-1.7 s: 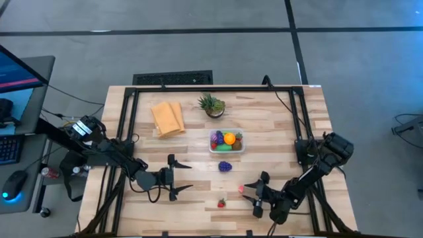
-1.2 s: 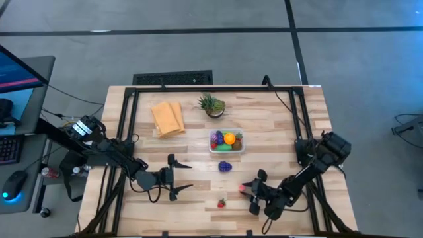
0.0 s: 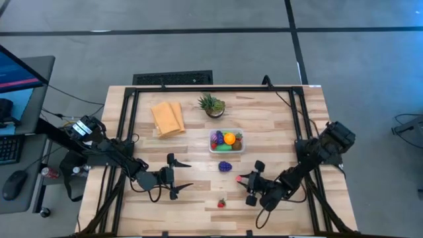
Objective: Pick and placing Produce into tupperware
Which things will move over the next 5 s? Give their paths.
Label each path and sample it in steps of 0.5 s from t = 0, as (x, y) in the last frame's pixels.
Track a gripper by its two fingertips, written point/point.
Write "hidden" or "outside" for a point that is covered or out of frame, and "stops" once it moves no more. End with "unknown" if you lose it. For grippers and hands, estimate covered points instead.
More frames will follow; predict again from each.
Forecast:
small pink fruit: (239, 178) (239, 156) (238, 145) (227, 145) (216, 137) stops
robot's right gripper: (238, 181)/(239, 176) (238, 160)/(239, 156) (239, 145)/(241, 140) (227, 150)/(228, 145) (215, 139)/(216, 134) (211, 138)/(212, 134) (213, 136)/(214, 132) (211, 140)/(213, 132) (215, 141)/(216, 131) (229, 164)/(229, 152) (229, 171)/(230, 160)

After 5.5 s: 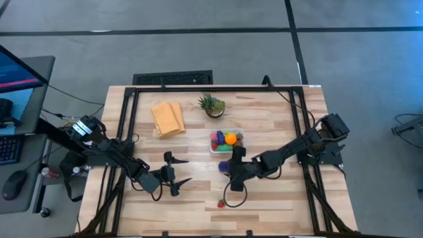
purple grape bunch: (225, 167) (225, 167) (224, 168) (224, 169) (224, 169) (224, 169) (226, 168) (236, 155) (242, 135) (240, 130) (239, 132)
robot's right gripper: (225, 174)/(226, 163) (224, 172)/(225, 162) (223, 174)/(225, 164) (223, 174)/(225, 163) (223, 173)/(224, 165) (224, 173)/(225, 165) (225, 174)/(226, 166) (234, 161)/(235, 152) (241, 138)/(243, 130) (240, 132)/(243, 124) (237, 135)/(240, 128)

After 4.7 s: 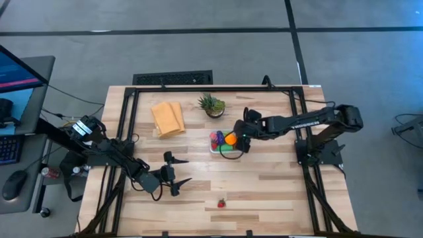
robot's right gripper: (238, 134)/(241, 126) (236, 137)/(239, 129) (236, 138)/(239, 129) (237, 138)/(240, 129) (237, 138)/(240, 129) (237, 139)/(240, 129) (237, 139)/(240, 129) (237, 140)/(240, 130) (237, 139)/(240, 129) (237, 141)/(240, 131) (234, 168)/(233, 157)

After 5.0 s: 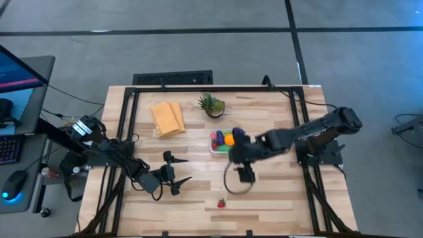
robot's left gripper: (189, 161)/(192, 176) (187, 157)/(192, 171) (188, 152)/(195, 166) (192, 154)/(198, 167) (192, 149)/(198, 162) (193, 145)/(200, 157) (198, 147)/(203, 160) (203, 162)/(202, 176) (218, 185)/(214, 199) (224, 194)/(218, 208) (225, 195)/(219, 210)
robot's right gripper: (234, 168)/(233, 157) (241, 187)/(241, 174) (254, 185)/(258, 173) (257, 175)/(262, 165) (253, 168)/(259, 159) (251, 160)/(258, 151) stops

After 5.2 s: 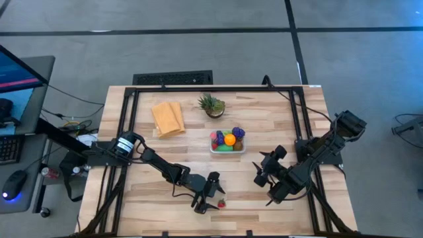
red strawberry: (221, 204) (221, 204) (221, 204) (221, 204) (222, 203) (222, 203) (222, 202) (224, 199) (224, 186) (220, 163) (215, 139)
robot's left gripper: (225, 194)/(219, 209) (225, 194)/(219, 209) (227, 196)/(221, 211) (226, 198)/(221, 209) (226, 199)/(222, 208) (227, 198)/(224, 207) (226, 199)/(223, 206) (226, 198)/(224, 204) (229, 184)/(228, 191) (220, 155)/(220, 162) (218, 136)/(217, 143)

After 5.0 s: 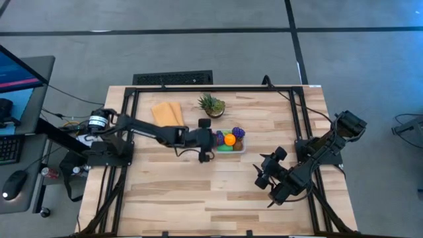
red strawberry: (215, 139) (219, 138) (220, 138) (215, 143) (211, 148) (207, 151) stops
robot's left gripper: (218, 136)/(217, 143) (219, 134)/(218, 140) (220, 135)/(220, 141) (220, 133)/(219, 143) (215, 134)/(214, 143) (206, 137)/(205, 147) (205, 145)/(204, 154) (206, 145)/(205, 154) (207, 145)/(207, 154) stops

